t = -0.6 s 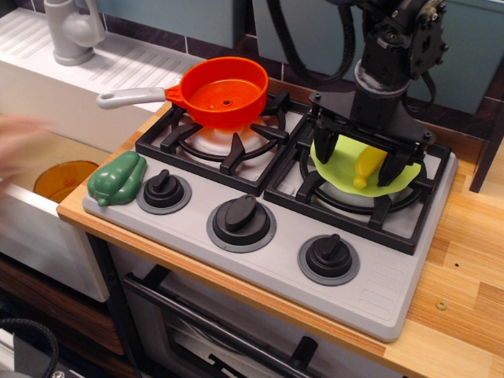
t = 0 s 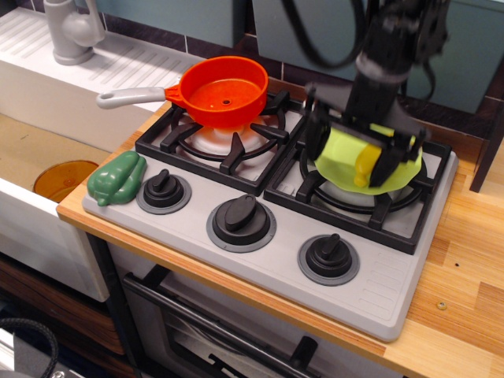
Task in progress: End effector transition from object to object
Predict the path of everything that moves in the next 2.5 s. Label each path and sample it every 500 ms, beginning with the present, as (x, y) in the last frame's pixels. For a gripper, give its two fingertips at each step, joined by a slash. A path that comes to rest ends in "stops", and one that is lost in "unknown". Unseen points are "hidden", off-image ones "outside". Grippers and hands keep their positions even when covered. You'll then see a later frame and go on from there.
green toy pepper: (117, 179) (117, 179) (117, 179) (117, 179) (117, 179) (100, 178)
black robot gripper: (312, 159)/(374, 186) (259, 24)/(325, 51) (172, 49)/(225, 77) (103, 107)/(147, 133) (104, 151)/(145, 176) (102, 154)/(146, 176)

